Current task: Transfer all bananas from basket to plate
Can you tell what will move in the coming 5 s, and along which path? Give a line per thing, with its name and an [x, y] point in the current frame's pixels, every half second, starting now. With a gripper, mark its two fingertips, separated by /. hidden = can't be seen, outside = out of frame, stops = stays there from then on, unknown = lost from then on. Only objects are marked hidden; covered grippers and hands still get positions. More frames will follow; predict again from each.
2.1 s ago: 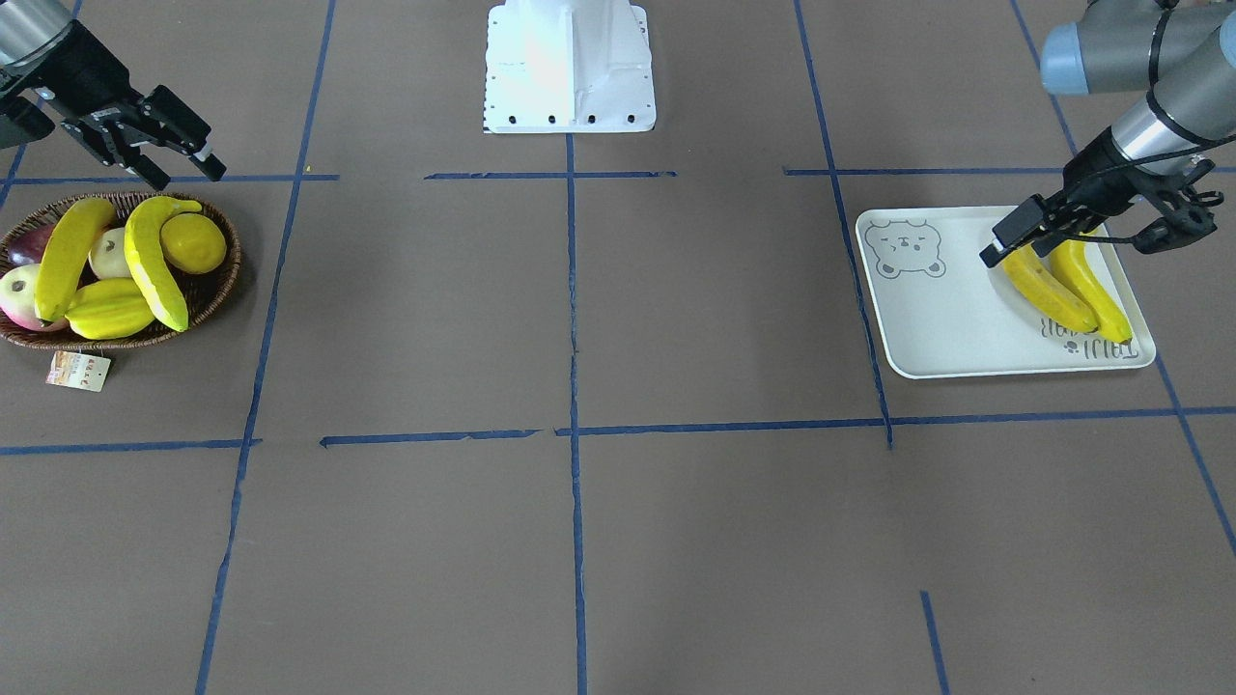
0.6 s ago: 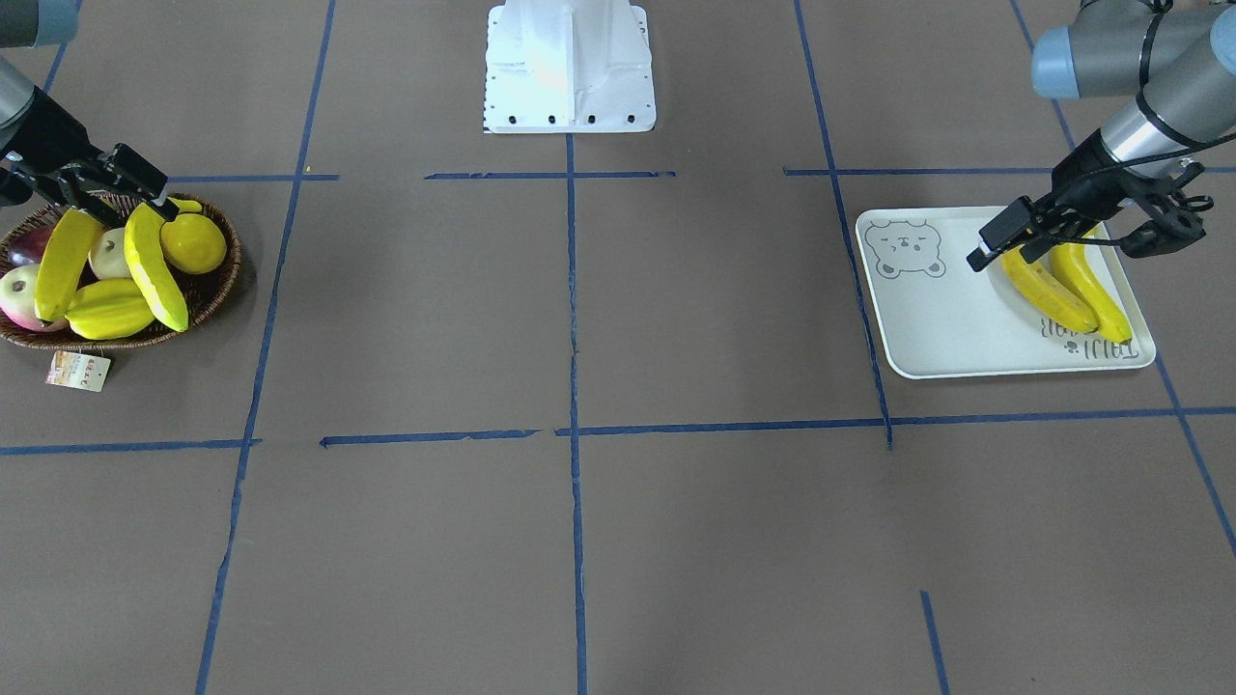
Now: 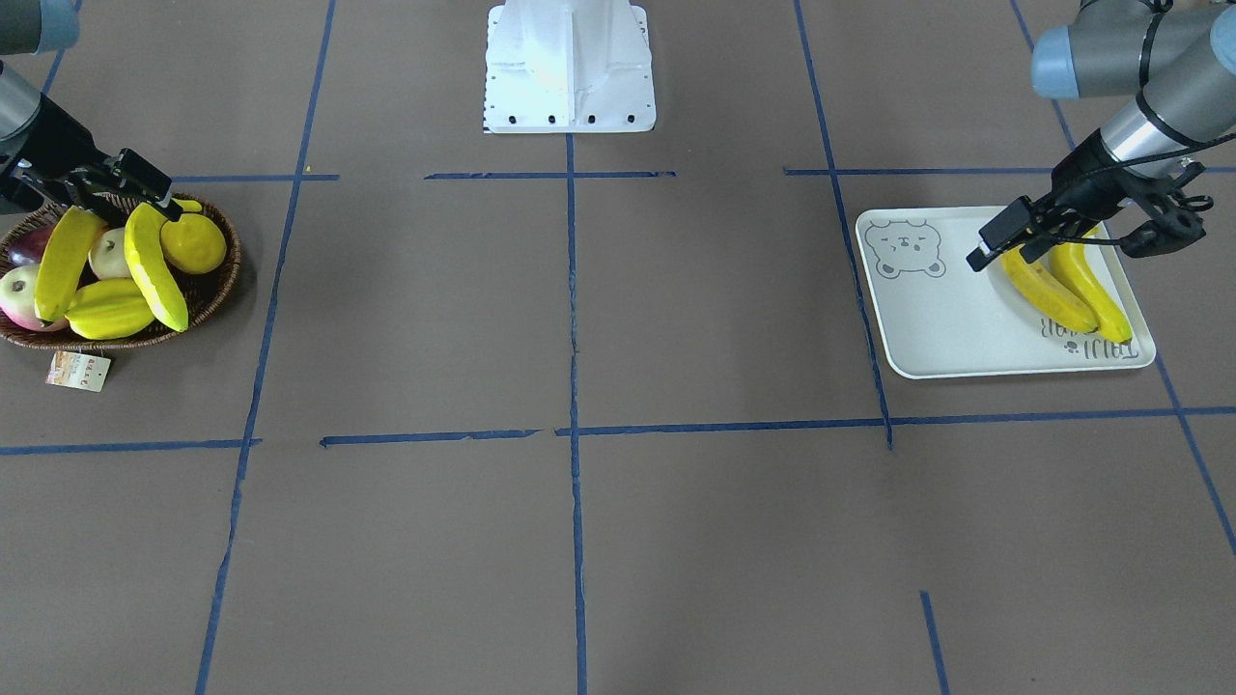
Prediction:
slender yellow banana: [153, 261] [143, 253] [133, 245] [168, 250] [252, 268] [367, 254] [510, 211] [558, 191] [568, 185] stops
robot's left gripper: [1020, 259]/[971, 266] [1020, 259]/[972, 266] [1020, 259]/[971, 266] [1011, 262]/[962, 268] [921, 264]/[873, 268] [796, 238]/[747, 239] [693, 211]/[639, 206] [621, 186]/[563, 176] [591, 187]/[534, 177] [583, 192]/[537, 185] [570, 193]/[547, 190]
robot's right gripper: [179, 217]/[124, 221] [178, 219]/[139, 222] [169, 213]/[146, 215] [143, 197]/[122, 201] [222, 228]/[198, 234] [416, 214]/[386, 219] [524, 168]/[493, 175] [556, 148]/[526, 157] [565, 141]/[535, 150] [566, 140]/[536, 149] [575, 128]/[526, 144]

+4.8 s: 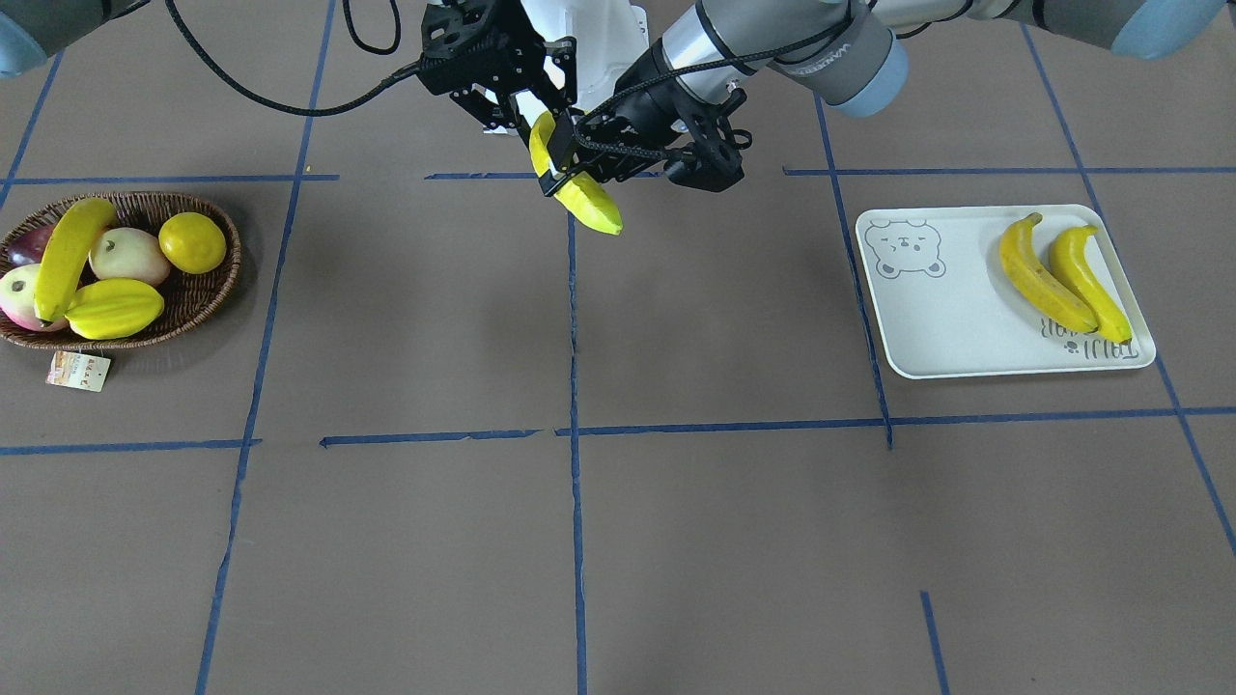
slender yellow banana: [572, 180] [575, 180] [679, 221] [836, 246] [992, 264] [1002, 285] [1008, 297] stops
robot's left gripper: [569, 193]/[545, 190] [573, 194]/[549, 190] [662, 236]/[641, 239] [875, 281]/[855, 286] [992, 280]/[970, 285] [1008, 295]/[986, 300] [1026, 285]/[975, 295] [1007, 269]/[954, 278] [957, 270]/[902, 280] [909, 262]/[853, 269] [869, 260]/[812, 266]
robot's right gripper: [567, 138]/[536, 147] [580, 110]/[510, 135] [545, 84]/[473, 113] [496, 111]/[423, 133] [483, 127]/[411, 146] [481, 131]/[409, 150] [431, 137]/[357, 148] [304, 134]/[225, 140] [191, 176]/[106, 176] [125, 216]/[38, 211] [108, 230]/[22, 221]

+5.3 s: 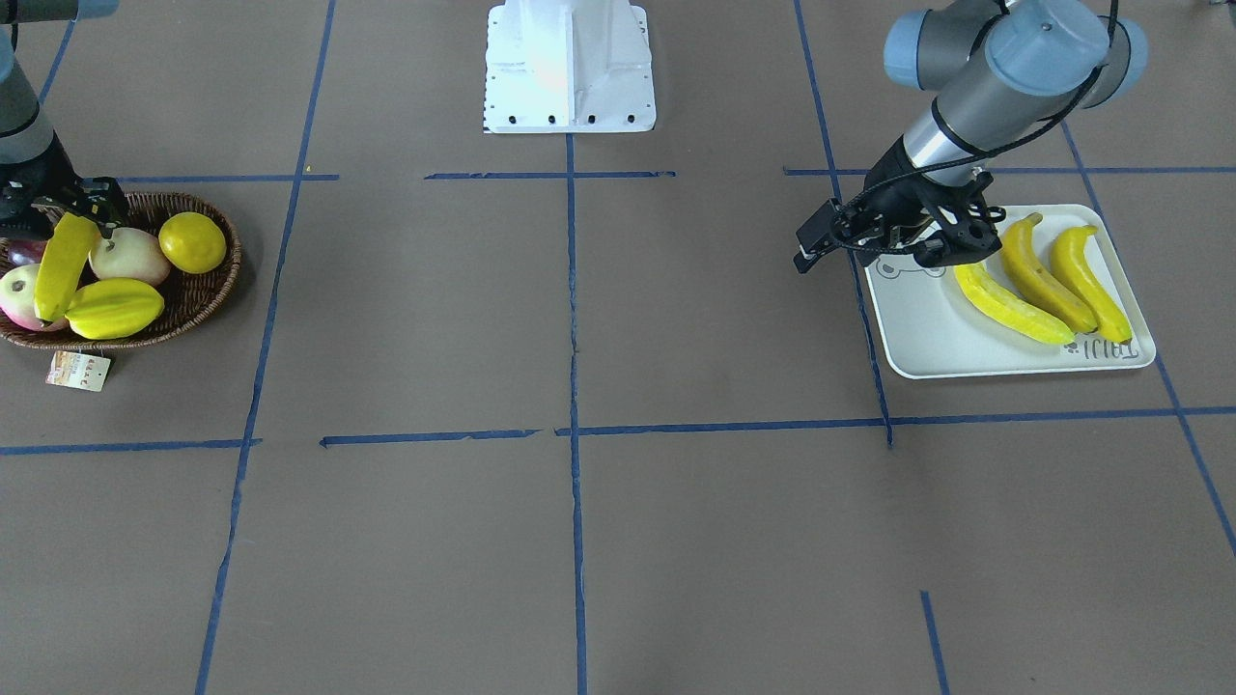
thick yellow banana: [68, 255] [67, 255] [66, 256] [66, 257] [43, 250] [18, 242] [33, 241] [130, 237] [293, 204] [455, 171] [539, 155]
robot's left gripper: [857, 261]/[800, 267] [851, 261]/[793, 266] [851, 261]/[793, 266] [850, 261]/[793, 266] [850, 260]/[792, 266] [847, 259]/[790, 265] [843, 259]/[786, 264] [815, 257]/[757, 262] [740, 241]/[688, 237] [659, 205]/[610, 191] [593, 176]/[542, 157]
robot's right gripper: [108, 232]/[27, 224] [121, 231]/[46, 225] [119, 229]/[48, 223] [115, 228]/[45, 222] [104, 229]/[60, 225] [71, 231]/[36, 228] [46, 214]/[9, 212] [180, 217]/[148, 222] [372, 178]/[345, 190] [516, 137]/[493, 152] [569, 118]/[547, 135]

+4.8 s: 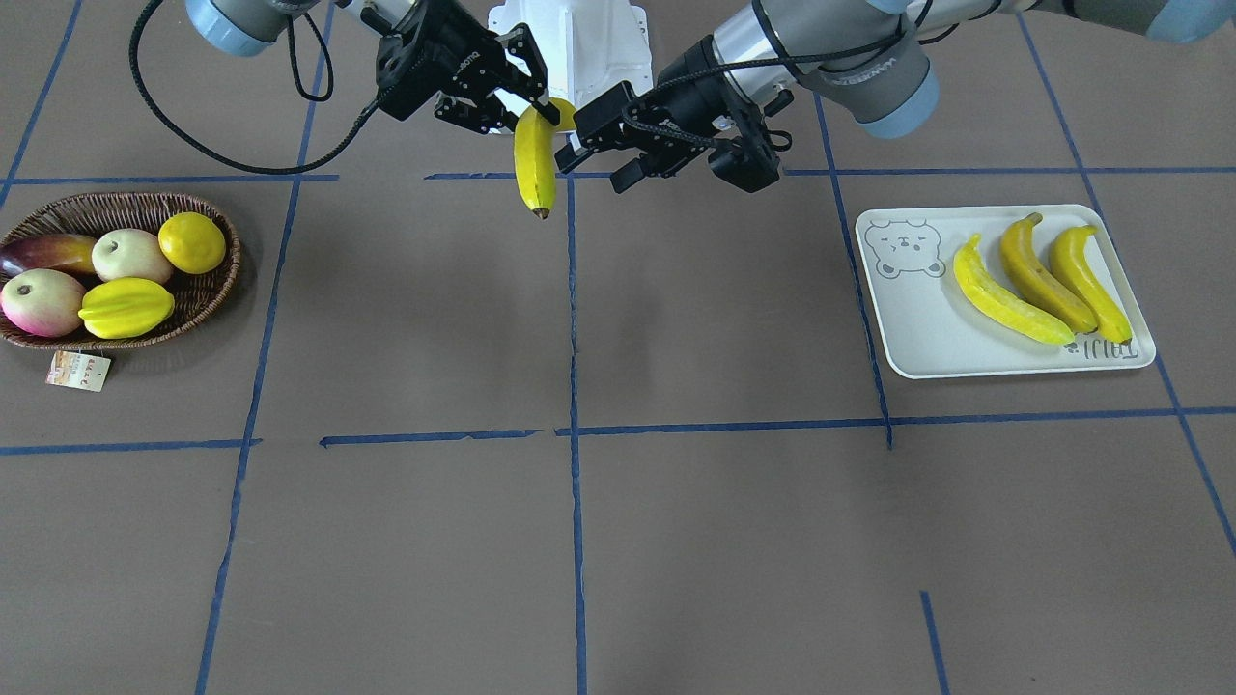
thick yellow banana: [537, 154] [542, 155] [547, 156] [550, 156] [560, 159] [665, 231] [830, 264] [912, 281] [929, 287] stops
robot's left gripper: [612, 185]/[561, 167] [582, 171]/[531, 152] [567, 170]/[520, 153] [549, 166]/[530, 158] [553, 170]/[536, 164] [659, 245]/[643, 245] [852, 301]/[837, 306] [932, 289]/[918, 295] [969, 281]/[926, 297] [1044, 279]/[995, 288] [1197, 261]/[1129, 264]
robot's right gripper: [556, 121]/[533, 138] [572, 116]/[550, 133] [574, 114]/[552, 131] [577, 108]/[543, 135] [579, 87]/[525, 132] [549, 79]/[494, 126] [489, 126]/[433, 164] [460, 150]/[403, 184] [436, 162]/[378, 193] [289, 210]/[227, 230] [53, 270]/outside

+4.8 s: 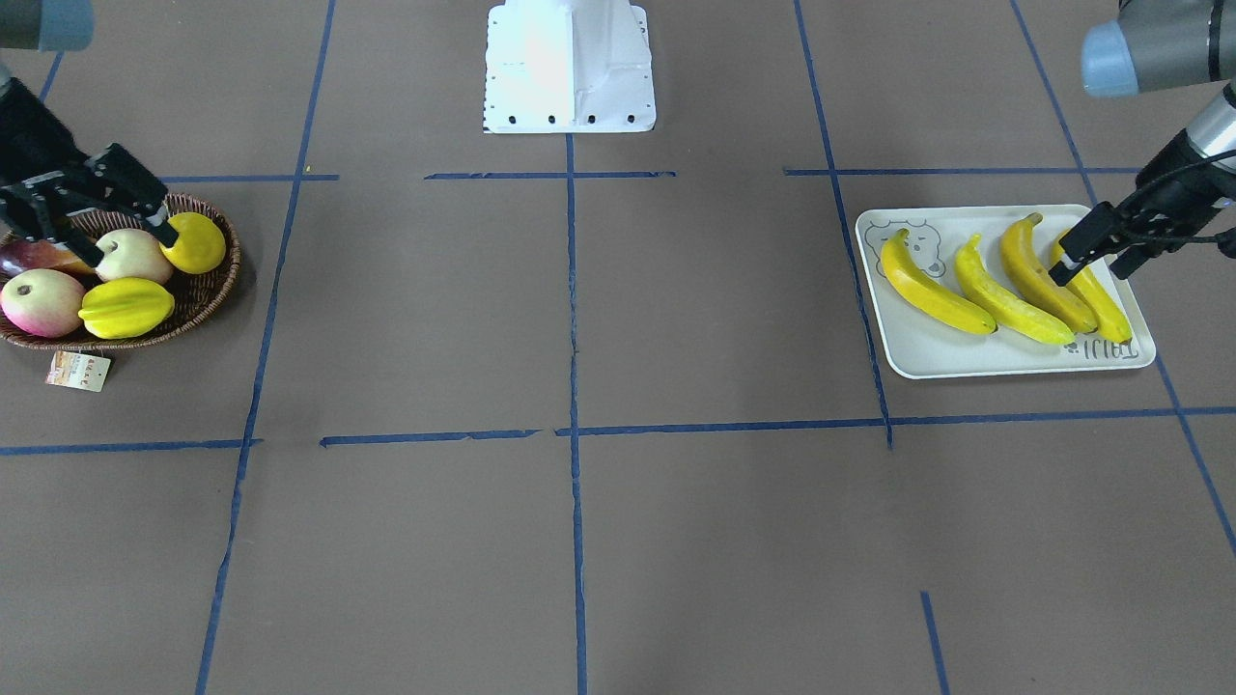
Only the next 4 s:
robot's left gripper: [1111, 276]/[1054, 281] outside/[1188, 244] outside outside stops
robot's right gripper: [176, 243]/[107, 261] outside outside outside outside stops

